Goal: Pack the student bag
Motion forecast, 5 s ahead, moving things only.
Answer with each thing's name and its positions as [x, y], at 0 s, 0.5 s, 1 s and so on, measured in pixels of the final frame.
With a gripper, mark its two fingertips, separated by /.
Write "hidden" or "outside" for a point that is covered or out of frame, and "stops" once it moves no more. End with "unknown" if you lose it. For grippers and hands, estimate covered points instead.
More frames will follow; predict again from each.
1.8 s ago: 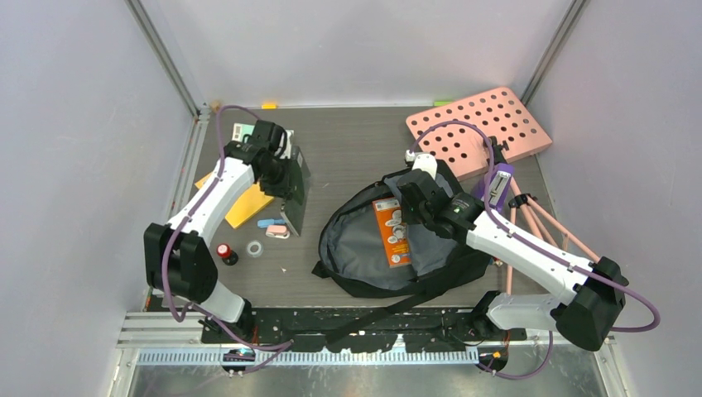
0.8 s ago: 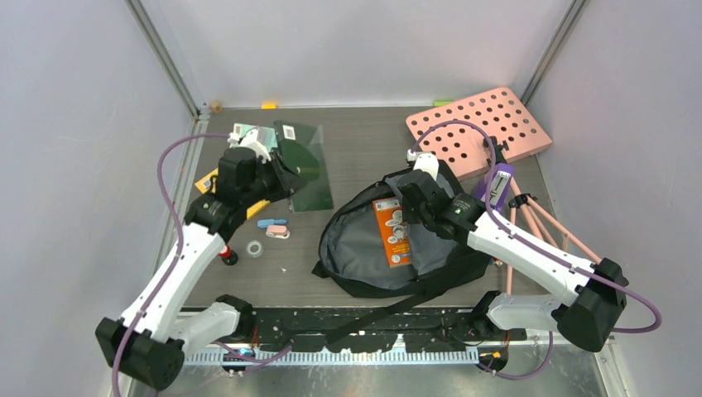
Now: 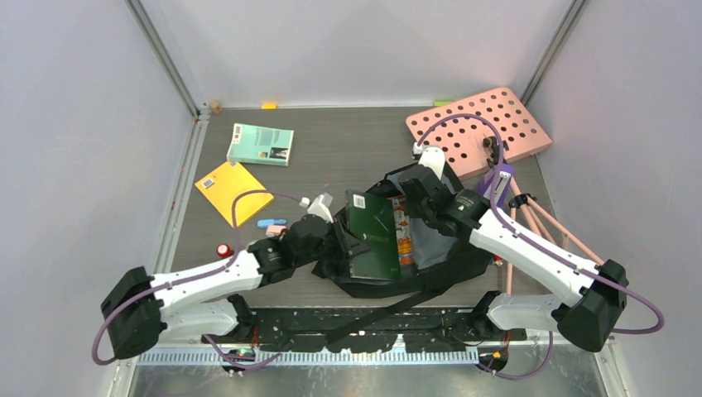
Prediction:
dark green book: [374, 236] [393, 228] [394, 239] [395, 239] [409, 236] stops
robot's left gripper: [365, 246]/[368, 245] [385, 238]/[388, 237] [364, 248]/[389, 243] [370, 251]/[396, 248] [391, 250]/[417, 250] [386, 247]/[414, 248] [353, 221]/[383, 227] [273, 178]/[304, 170] [259, 178]/[276, 156] [260, 173]/[269, 152] [257, 165]/[264, 144]

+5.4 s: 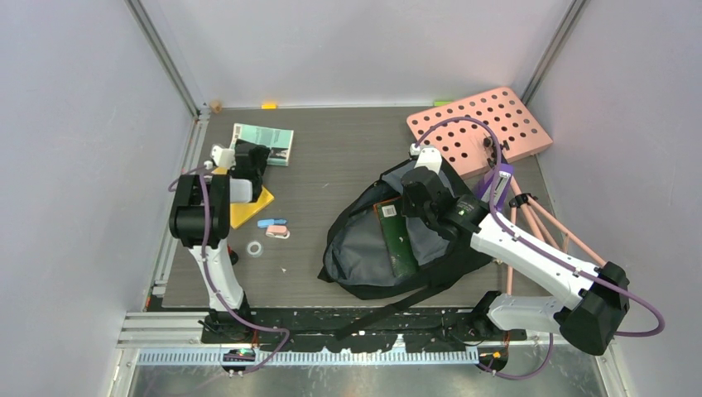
mint green book: [261, 145] [261, 142] [261, 140] [270, 147] [294, 172] [314, 193] [318, 197] [319, 197] [321, 185] [345, 193] [369, 228]
robot's left gripper: [255, 166]/[262, 146] [256, 157]/[258, 149] [254, 155]/[255, 153] [252, 135]/[256, 133] [291, 165]/[295, 164] [304, 179]/[308, 180] [306, 183]/[313, 184] [306, 196]/[321, 196] [309, 193]/[315, 192] [336, 189]/[341, 189] [363, 233]/[367, 233]

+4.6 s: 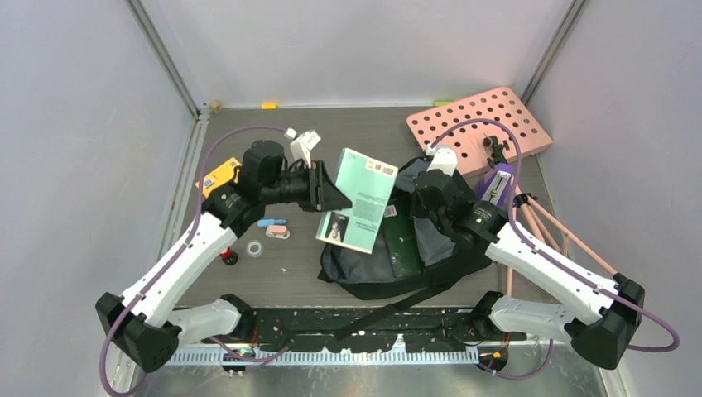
mint green book: [358, 201] [374, 239] [390, 239] [395, 231] [406, 228] [407, 229] [407, 230] [420, 229] [431, 228] stops
robot's left gripper: [347, 202]/[351, 202] [365, 238]/[369, 238] [383, 238]/[387, 237] [384, 232]/[389, 231] [395, 230]/[401, 228] [389, 229]/[408, 226] [376, 248]/[399, 248] [400, 248]/[409, 248] [407, 243]/[418, 244] [367, 229]/[395, 241] [300, 199]/[331, 205]

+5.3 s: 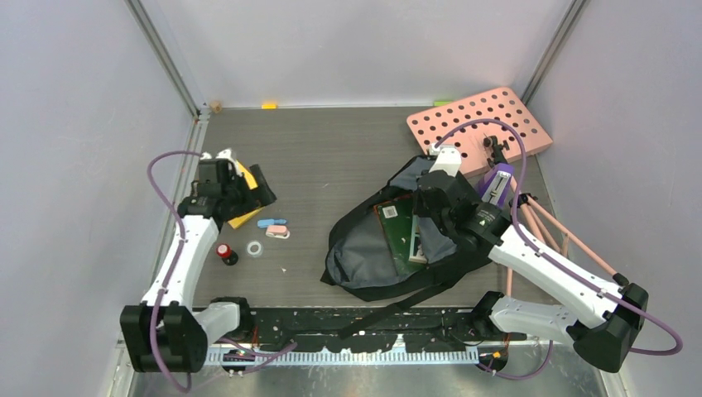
yellow book: [235, 192] [235, 192] [245, 188] [258, 184] [270, 179] [272, 179] [275, 183] [278, 188] [277, 196] [275, 206] [271, 200]
robot's left gripper: [247, 209]/[276, 197] [210, 197]/[232, 175] [197, 209]/[218, 187] [208, 207]/[224, 189] [247, 191]/[265, 179] [246, 192]/[267, 176] [251, 190]/[271, 174] [254, 197]/[272, 179] [261, 195]/[276, 175] [267, 216]/[278, 201] [270, 216]/[271, 214]
robot's right gripper: [417, 194]/[417, 194] [393, 188]/[418, 185] [315, 189]/[334, 185] [294, 192]/[311, 189] [300, 187]/[319, 185] [305, 174]/[323, 173] [289, 180]/[302, 180] [295, 188]/[302, 191] [298, 193]/[304, 195] [295, 212]/[301, 213] [293, 206]/[301, 207]

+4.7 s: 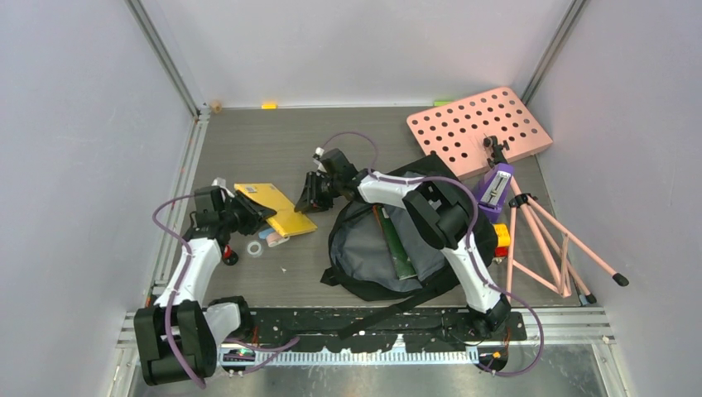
yellow book: [275, 209] [267, 191] [281, 162] [297, 163] [297, 169] [299, 174] [291, 189] [289, 203] [291, 203] [314, 211] [360, 233]
robot's left gripper: [271, 217]/[275, 211] [264, 202]/[265, 200] [273, 177]/[275, 177] [284, 183]/[285, 184] [283, 176]/[289, 181] [290, 178]/[290, 178] [283, 198]/[284, 195] [282, 204]/[284, 202] [283, 205]/[285, 202] [302, 205]/[304, 203] [359, 238]/[362, 237]
robot's right gripper: [295, 212]/[301, 213] [291, 193]/[306, 193] [324, 160]/[337, 159] [319, 174]/[323, 169] [318, 178]/[318, 177] [320, 181]/[326, 176] [374, 210]/[399, 200] [385, 232]/[408, 218] [396, 232]/[413, 220] [412, 214]/[412, 214] [415, 203]/[415, 203]

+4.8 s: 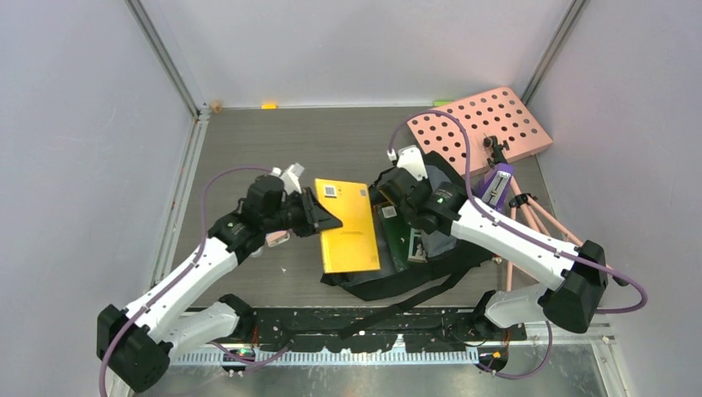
yellow book: [348, 226] [375, 242] [391, 243] [398, 233] [398, 225] [401, 220] [407, 217] [412, 220] [418, 222] [422, 225] hidden
robot's left gripper: [338, 224]/[340, 223] [373, 245]/[376, 243] [387, 241]/[390, 240] [388, 226]/[391, 225] [395, 221]/[398, 220] [387, 215]/[390, 215] [406, 212]/[408, 211] [414, 220]/[416, 218] [413, 225]/[424, 222] [392, 228]/[407, 225] [418, 230]/[420, 230]

